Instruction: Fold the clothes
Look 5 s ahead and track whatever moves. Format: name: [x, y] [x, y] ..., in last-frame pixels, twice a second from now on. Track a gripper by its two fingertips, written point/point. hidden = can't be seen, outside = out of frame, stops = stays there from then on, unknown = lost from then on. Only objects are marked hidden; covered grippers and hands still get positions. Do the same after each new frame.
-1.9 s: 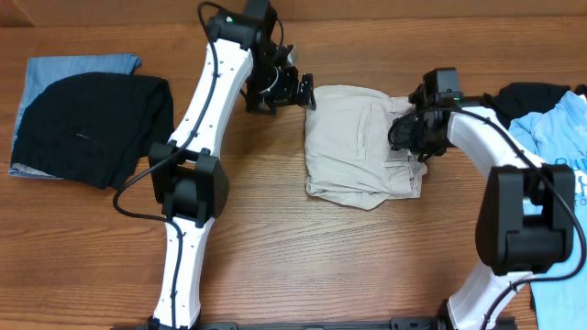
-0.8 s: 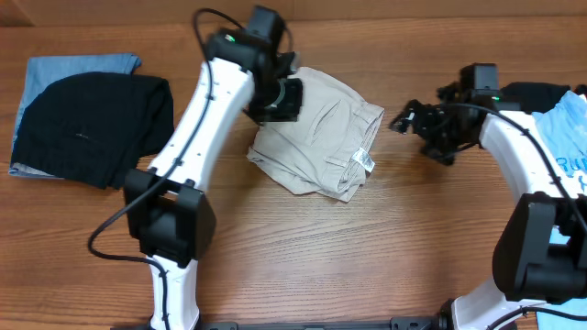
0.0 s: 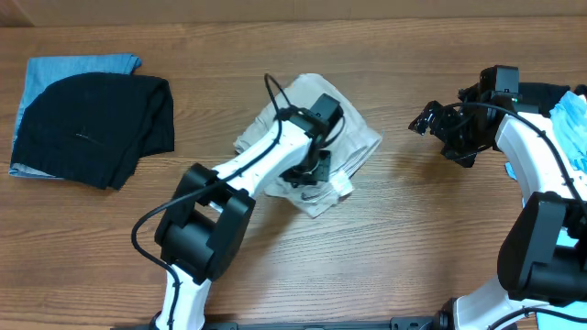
beige folded shorts: [309, 145] [261, 149] [263, 149] [264, 149] [265, 148] [276, 147] [282, 131] [241, 92] [150, 55] [90, 87] [86, 106]
robot's left gripper: [306, 179]/[309, 180] [215, 123]/[223, 121] [229, 170]/[249, 163] [242, 199]/[264, 165] [238, 202]/[257, 166] [249, 184]/[253, 177] [247, 141]/[254, 139] [215, 83]/[223, 83] [111, 45]/[117, 40] [57, 88]/[62, 81] [60, 158]/[72, 140]

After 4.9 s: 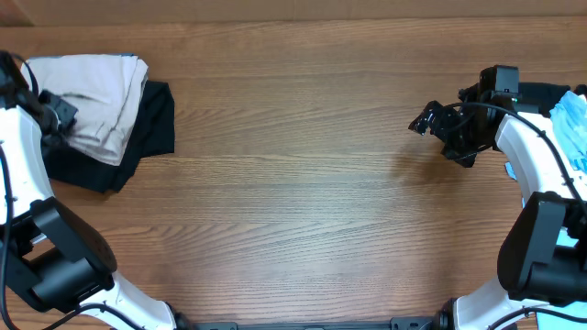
beige folded shorts: [87, 105] [84, 110] [80, 114] stops
robot's left gripper: [61, 132]/[66, 125] [37, 124]/[47, 110] [60, 139]/[60, 139] [103, 134]/[103, 134] [74, 125]/[74, 125] [77, 65]/[88, 55] [98, 84]/[136, 54] stops
robot's right gripper: [410, 128]/[442, 151] [410, 128]/[442, 151] [410, 128]/[442, 151] [410, 128]/[442, 151] [410, 128]/[442, 151] [410, 128]/[442, 151] [410, 128]/[442, 151] [441, 110]/[487, 118] [451, 205]/[506, 195] [422, 178]/[472, 171] [419, 184]/[467, 182]

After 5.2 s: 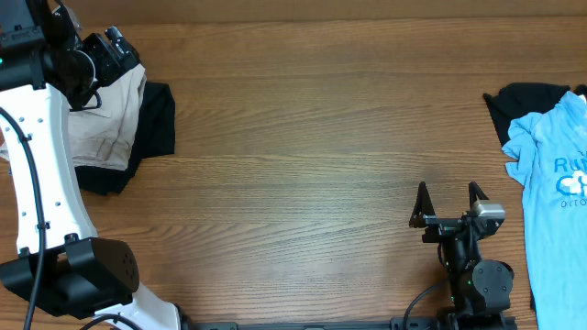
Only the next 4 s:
robot's left gripper: [99, 85]/[137, 54] [99, 85]/[137, 54] [161, 68]/[217, 57] [175, 184]/[227, 190] [171, 183]/[216, 182] [165, 189]/[213, 191] [163, 190]/[213, 197] stops

